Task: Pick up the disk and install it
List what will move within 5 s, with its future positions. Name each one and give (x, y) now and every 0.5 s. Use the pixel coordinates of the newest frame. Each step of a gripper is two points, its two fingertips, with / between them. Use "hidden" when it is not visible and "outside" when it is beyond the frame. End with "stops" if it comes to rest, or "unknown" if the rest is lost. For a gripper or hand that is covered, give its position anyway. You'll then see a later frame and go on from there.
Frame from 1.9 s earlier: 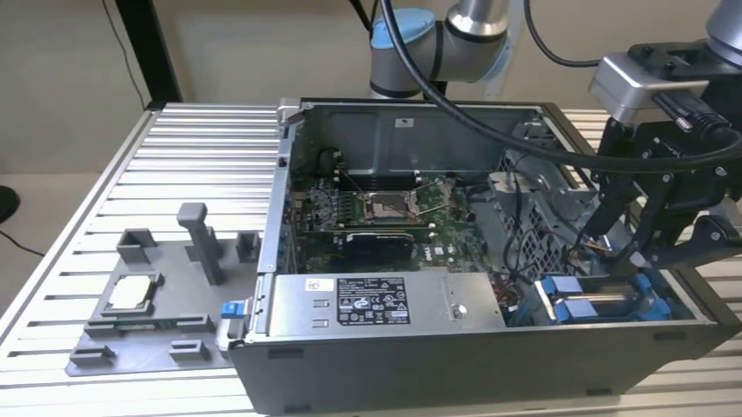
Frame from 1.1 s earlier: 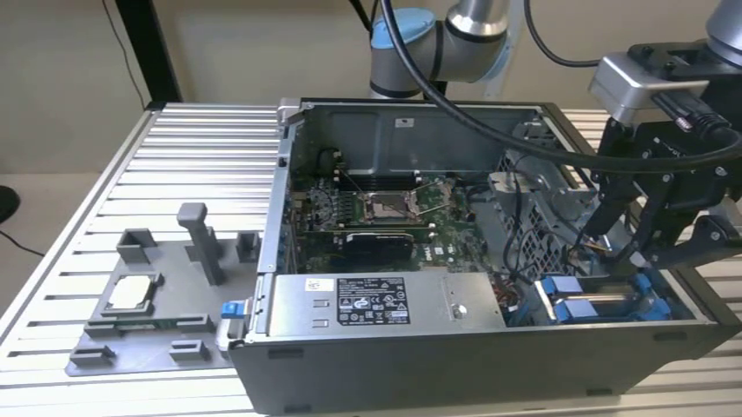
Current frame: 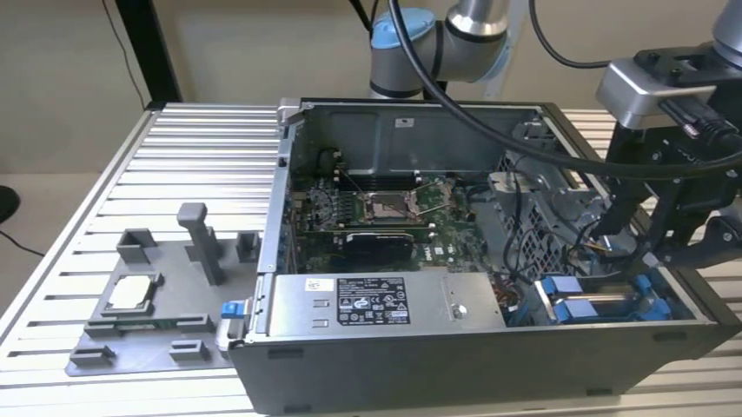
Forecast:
gripper: (605, 206)/(659, 281) (618, 207)/(673, 281) (620, 208)/(675, 280) (615, 211)/(666, 282) (612, 213)/(659, 283) (609, 212)/(653, 281) (608, 213)/(650, 281) stops

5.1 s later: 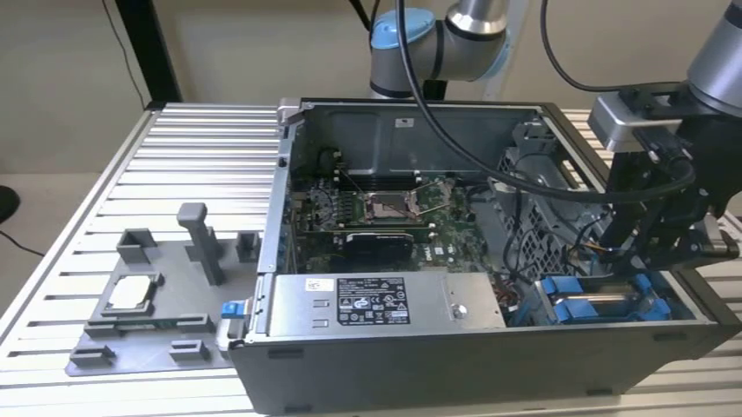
gripper: (606, 217)/(646, 285) (605, 217)/(646, 285) (605, 216)/(645, 283) (605, 215)/(644, 283) (604, 215)/(644, 282) (616, 253)/(616, 254) stops

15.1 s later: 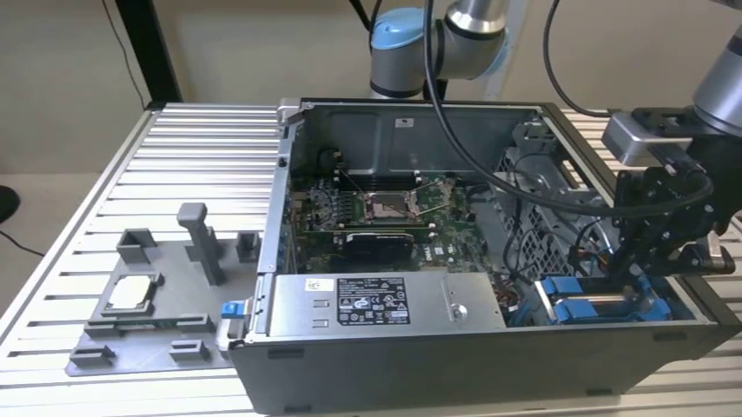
gripper: (620, 274)/(620, 274) (620, 275)/(620, 275) (620, 275)/(620, 275) (620, 275)/(620, 275) (608, 235)/(652, 300) (613, 229)/(658, 294) (617, 223)/(665, 288) (622, 216)/(672, 281) (629, 206)/(682, 271) stops

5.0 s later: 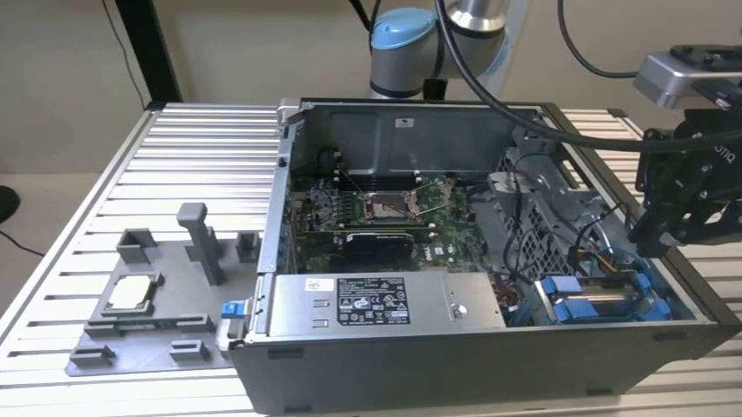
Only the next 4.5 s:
gripper: (630, 205)/(682, 270) (630, 205)/(682, 270) (637, 205)/(691, 270) (650, 201)/(706, 264) (648, 195)/(703, 254) (644, 192)/(700, 246) (640, 190)/(696, 240) (640, 191)/(697, 241) (638, 191)/(695, 241) (632, 192)/(687, 241)

